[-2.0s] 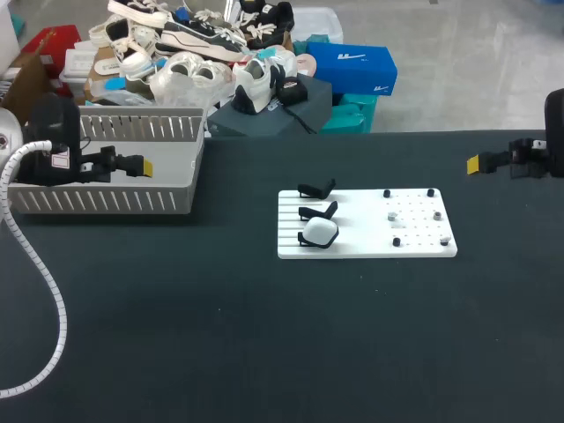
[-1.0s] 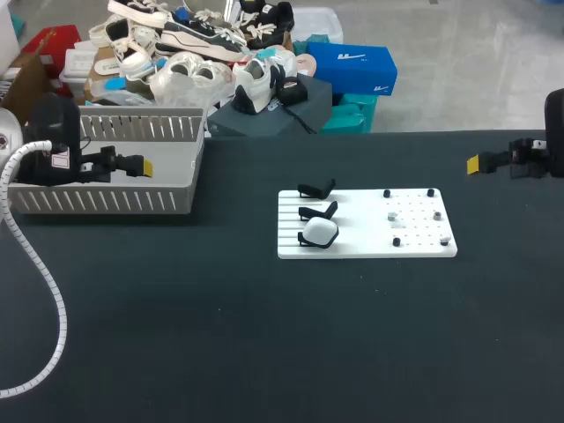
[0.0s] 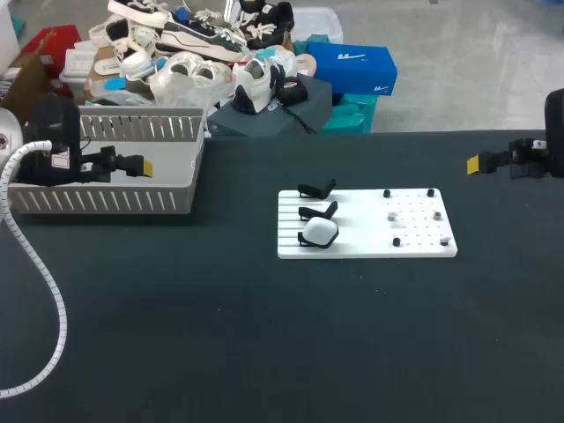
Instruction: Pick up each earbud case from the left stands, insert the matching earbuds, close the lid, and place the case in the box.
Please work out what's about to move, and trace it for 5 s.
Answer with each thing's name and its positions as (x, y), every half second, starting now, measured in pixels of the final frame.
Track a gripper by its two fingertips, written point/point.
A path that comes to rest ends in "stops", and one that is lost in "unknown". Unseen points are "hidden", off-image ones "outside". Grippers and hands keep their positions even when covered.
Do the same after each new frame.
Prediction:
robot's left gripper: (110, 178)/(151, 172) (127, 152)/(165, 157) (162, 135)/(189, 158) (208, 138)/(217, 172) (252, 169)/(251, 207) (278, 189)/(280, 223) (286, 205)/(287, 233) (298, 217)/(299, 236) (305, 219)/(306, 242) (313, 219)/(315, 242) (316, 222)/(317, 243)

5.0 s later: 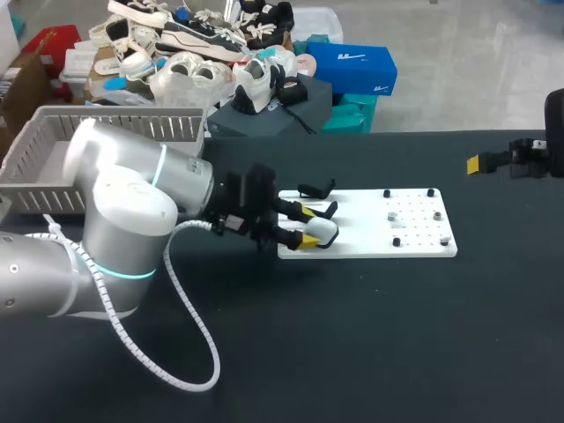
white earbud case: (320, 231) (320, 231) (320, 231) (321, 232) (323, 229) (319, 212) (315, 198) (315, 210) (315, 210) (334, 212) (348, 212)
robot's left gripper: (316, 222)/(317, 243) (316, 225)/(317, 243) (316, 225)/(317, 242) (317, 228)/(318, 241) (318, 227)/(318, 238) (315, 217)/(315, 227) (312, 198)/(311, 208) (312, 208)/(311, 220) (313, 209)/(312, 221) (319, 212)/(317, 224) (348, 209)/(347, 222)

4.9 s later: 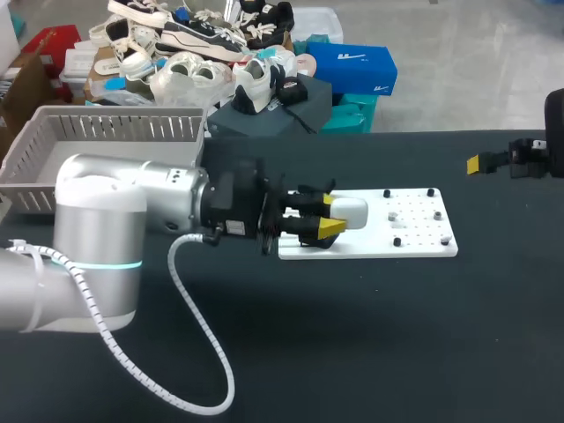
white earbud case: (349, 213) (346, 208) (349, 210) (358, 209) stops
robot's left gripper: (347, 211)/(345, 224) (344, 206)/(343, 219) (347, 208)/(347, 220) (355, 208)/(354, 220) stops
robot's right gripper: (472, 169)/(511, 172) (472, 169)/(511, 172) (472, 169)/(511, 172) (472, 169)/(511, 172) (465, 173)/(504, 174) (441, 190)/(479, 183) (409, 202)/(447, 192) (389, 213)/(427, 202) (374, 220)/(415, 207) (370, 218)/(411, 207) (368, 216)/(409, 206)

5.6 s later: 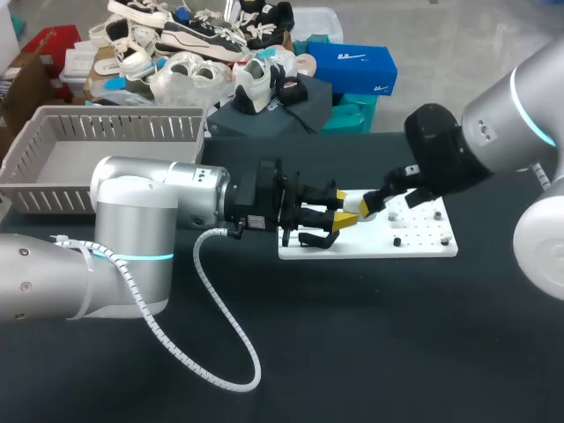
robot's right gripper: (366, 212)/(408, 203) (367, 196)/(409, 185) (366, 197)/(410, 186) (367, 215)/(410, 206) (369, 215)/(412, 206) (371, 205)/(414, 196) (392, 189)/(438, 177) (433, 226)/(488, 208) (439, 244)/(480, 229) (439, 244)/(464, 234) (442, 245)/(463, 237)

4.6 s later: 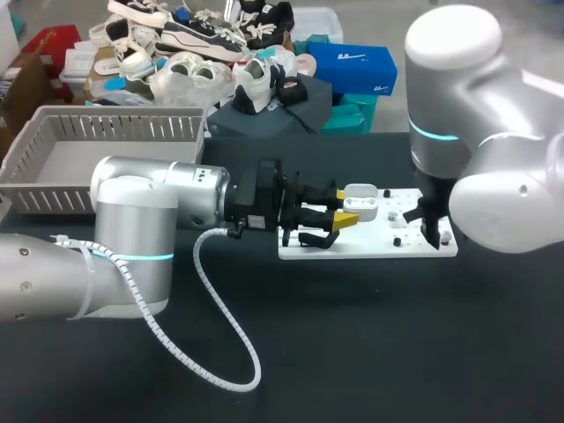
white earbud: (445, 240) (445, 240) (445, 240) (447, 239) (447, 234) (439, 215) (411, 189) (381, 183) (372, 182) (391, 175) (418, 174)
robot's right gripper: (440, 244)/(463, 235) (442, 244)/(463, 236) (443, 243)/(461, 236) (447, 242)/(457, 238) (446, 238)/(454, 235) (442, 213)/(451, 210) (415, 189)/(424, 185) (376, 186)/(385, 182) (371, 186)/(380, 182) (400, 172)/(410, 169) (413, 181)/(424, 182)

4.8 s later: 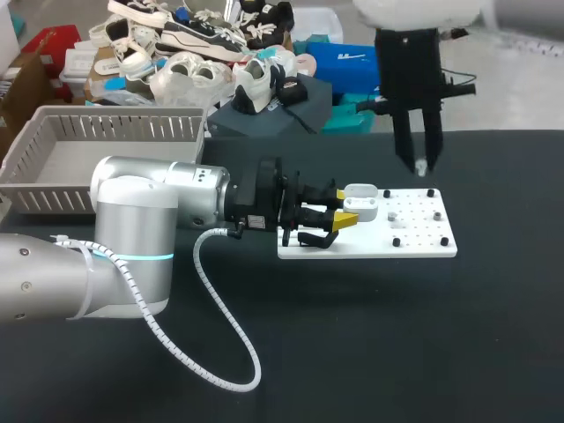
white earbud: (421, 167) (414, 185) (405, 188) (388, 191) (374, 193) (368, 191) (368, 192) (369, 195) (370, 197) (370, 199) (368, 202)
robot's right gripper: (420, 170)/(431, 169) (413, 188)/(424, 189) (403, 191)/(414, 194) (390, 198)/(400, 201) (372, 196)/(382, 198) (368, 193)/(378, 195) (367, 196)/(377, 198) (368, 197)/(377, 199) (370, 200)/(379, 202) (369, 201)/(379, 203) (357, 192)/(378, 197)

